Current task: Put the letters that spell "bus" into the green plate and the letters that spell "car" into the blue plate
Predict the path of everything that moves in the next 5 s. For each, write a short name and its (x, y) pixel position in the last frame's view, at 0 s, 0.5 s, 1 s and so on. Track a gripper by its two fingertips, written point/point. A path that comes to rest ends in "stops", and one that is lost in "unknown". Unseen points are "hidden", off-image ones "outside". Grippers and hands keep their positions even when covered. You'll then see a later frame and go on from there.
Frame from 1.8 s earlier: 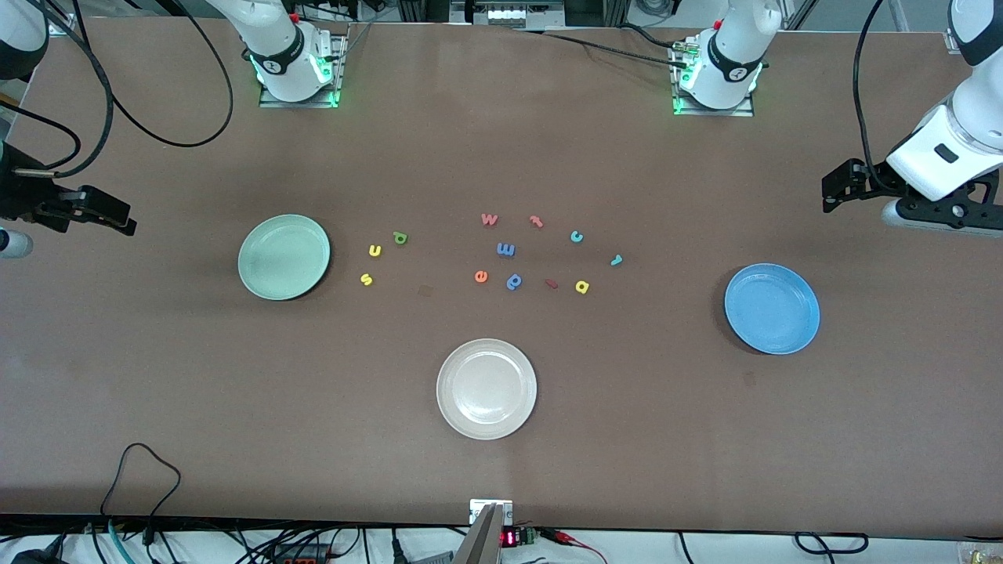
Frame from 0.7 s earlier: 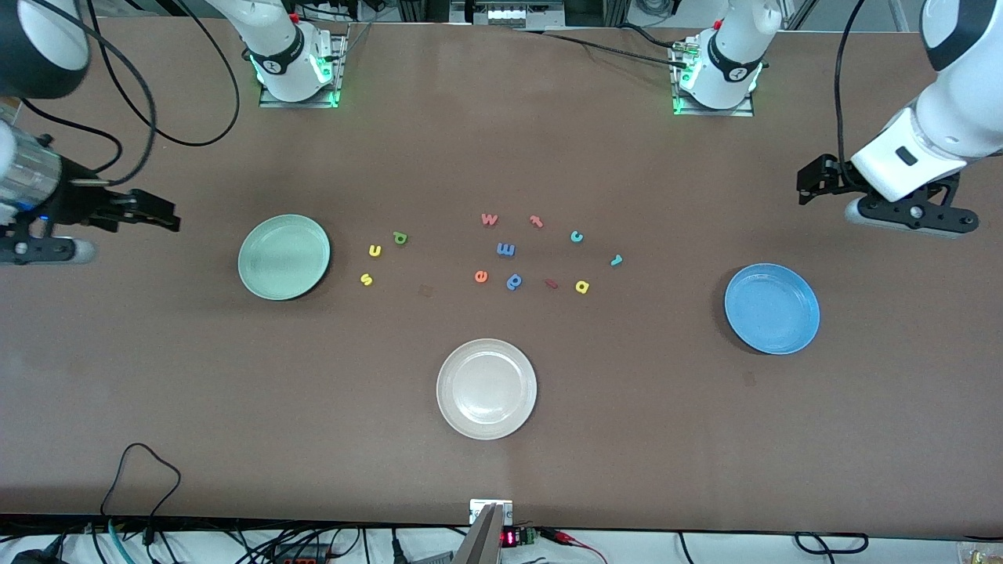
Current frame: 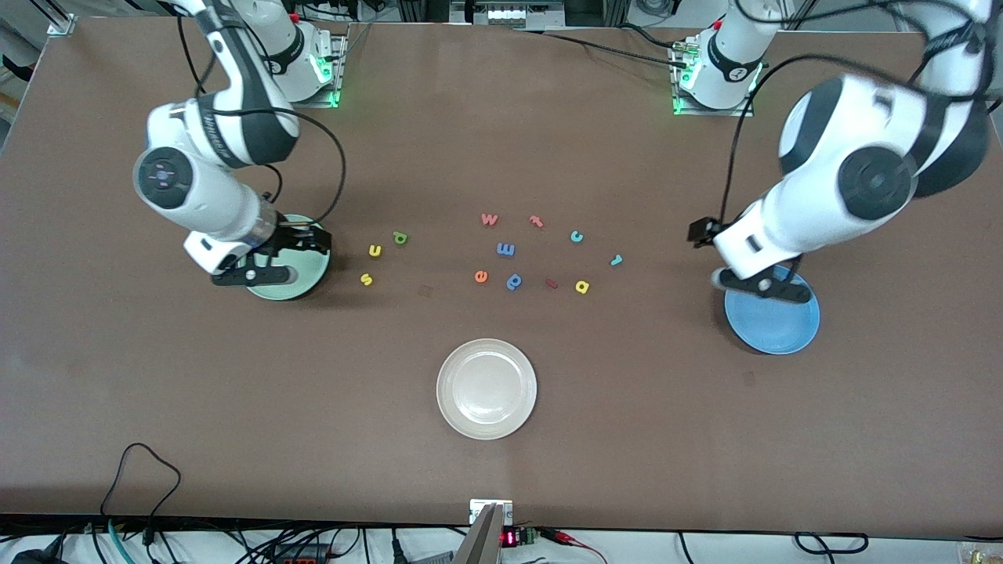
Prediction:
yellow letter u: (375, 251) (375, 251) (375, 251) (375, 251) (375, 251) (375, 251) (369, 253) (346, 263) (295, 265) (281, 262) (283, 268)
yellow letter a: (581, 287) hidden hidden (581, 287) hidden hidden hidden hidden hidden (748, 309) (748, 309)
robot's left gripper: (696, 244)/(747, 255) (595, 291)/(637, 306) (556, 281)/(593, 296) (565, 276)/(587, 286) (572, 281)/(582, 286) (601, 258)/(613, 263) (700, 262)/(713, 266) (764, 296)/(776, 301) (744, 300)/(757, 306) (718, 277)/(759, 295) (628, 259)/(666, 274)
robot's right gripper: (279, 253)/(324, 250) (328, 255)/(366, 253) (349, 252)/(376, 251) (360, 249)/(384, 248) (363, 246)/(386, 247) (364, 246)/(385, 248) (370, 247)/(381, 248) (361, 255)/(372, 256) (289, 261)/(300, 261) (271, 256)/(284, 256) (260, 261)/(296, 260)

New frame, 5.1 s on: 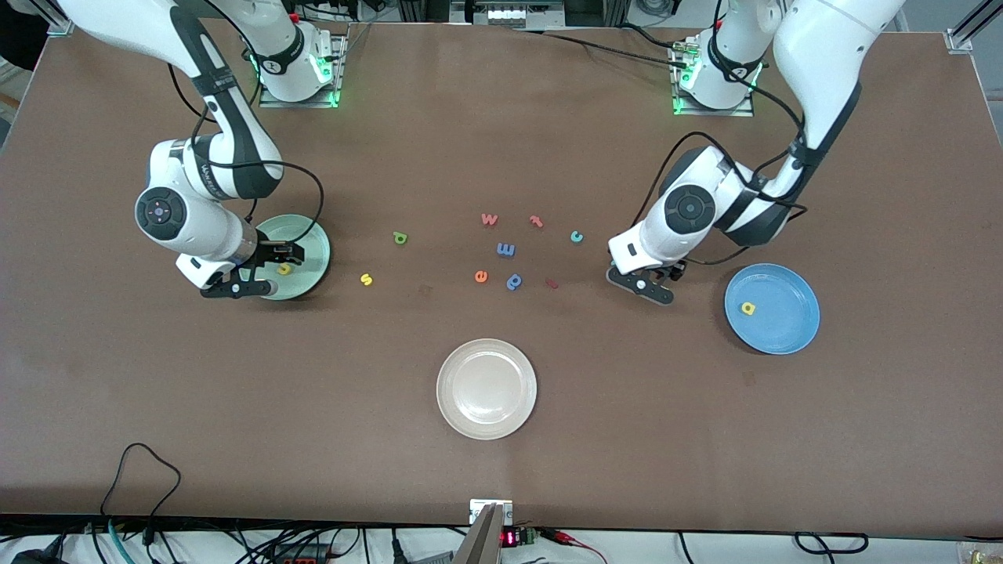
yellow letter s: (367, 279) (367, 279) (367, 279) (367, 279) (367, 279) (367, 279) (367, 279) hidden hidden hidden (287, 258)
robot's left gripper: (620, 259)/(656, 274) (603, 252)/(622, 262) (613, 259)/(618, 263) (655, 255)/(661, 259) (765, 283)/(772, 288) (761, 289)/(771, 298) (722, 260)/(755, 287) (616, 241)/(658, 251) (563, 241)/(596, 239) (564, 244)/(590, 242) (566, 242)/(587, 241)
robot's right gripper: (263, 264)/(298, 261) (305, 276)/(324, 272) (335, 276)/(355, 270) (352, 278)/(370, 272) (360, 279)/(378, 272) (361, 279)/(378, 272) (362, 281)/(377, 276) (364, 282)/(373, 279) (327, 286)/(337, 283) (271, 263)/(281, 261) (263, 259)/(290, 254)

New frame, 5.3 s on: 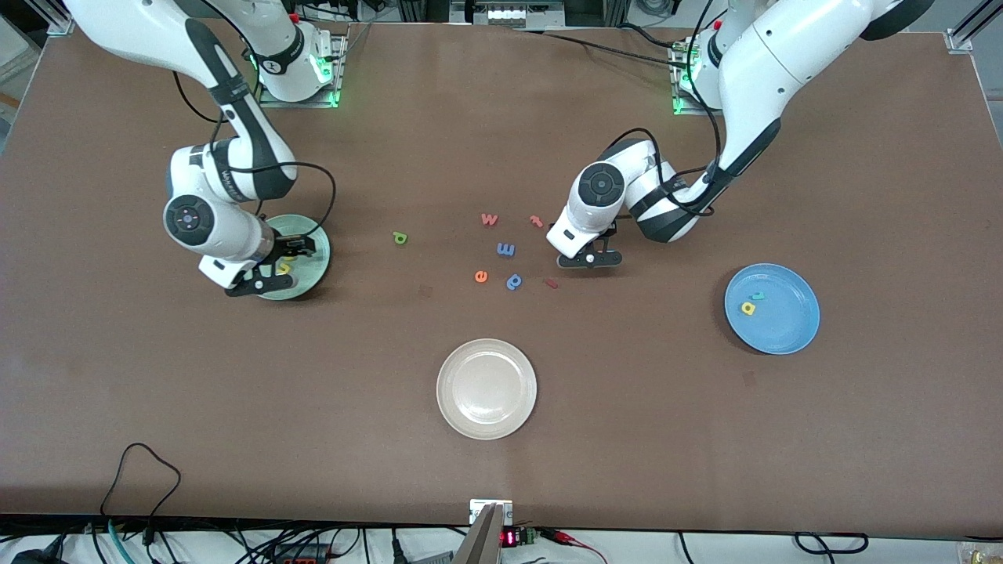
green letter b: (400, 238) (400, 238) (400, 238) hidden (400, 238) (400, 238) (373, 245) (336, 255) (298, 265) stops
robot's left gripper: (567, 240)/(586, 239) (571, 237)/(583, 237) (590, 233)/(602, 233) (707, 254)/(720, 258) (790, 281)/(803, 286) (773, 295)/(790, 303) (795, 283)/(836, 307) (798, 239)/(848, 262) (791, 213)/(844, 234) (799, 227)/(856, 237) (819, 234)/(881, 239)
robot's right gripper: (274, 259)/(308, 253) (340, 243)/(364, 240) (375, 238)/(398, 238) (390, 240)/(412, 240) (391, 238)/(413, 238) (392, 237)/(413, 236) (396, 237)/(409, 237) (372, 251)/(385, 251) (291, 266)/(304, 265) (290, 259)/(304, 258) (255, 264)/(295, 261)

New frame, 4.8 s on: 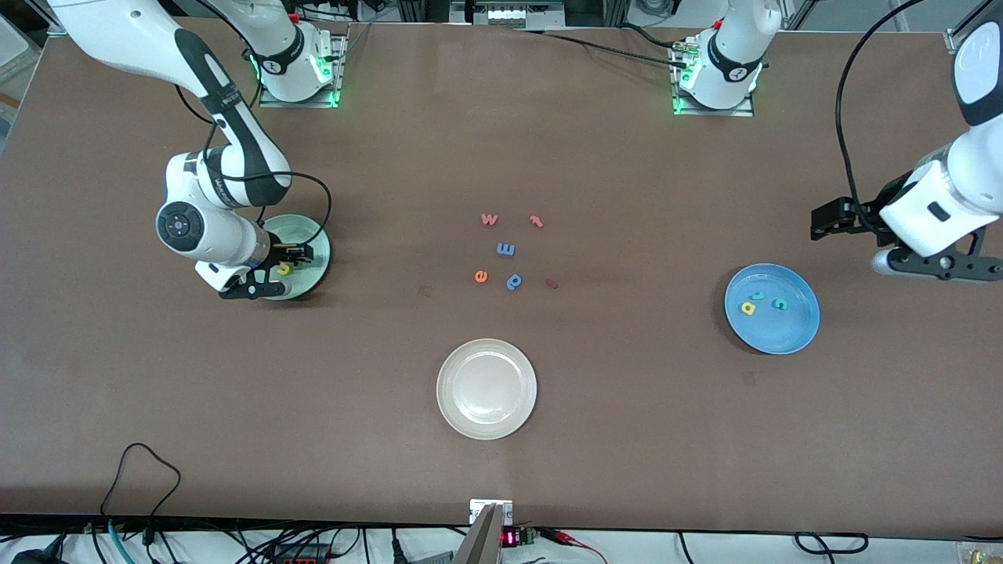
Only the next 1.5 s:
robot's left gripper: (814, 235)/(874, 241) (809, 223)/(871, 230) (807, 211)/(869, 217) (806, 210)/(867, 217)
robot's right gripper: (278, 262)/(306, 259) (205, 257)/(255, 254) (80, 209)/(142, 212) (75, 205)/(139, 207)

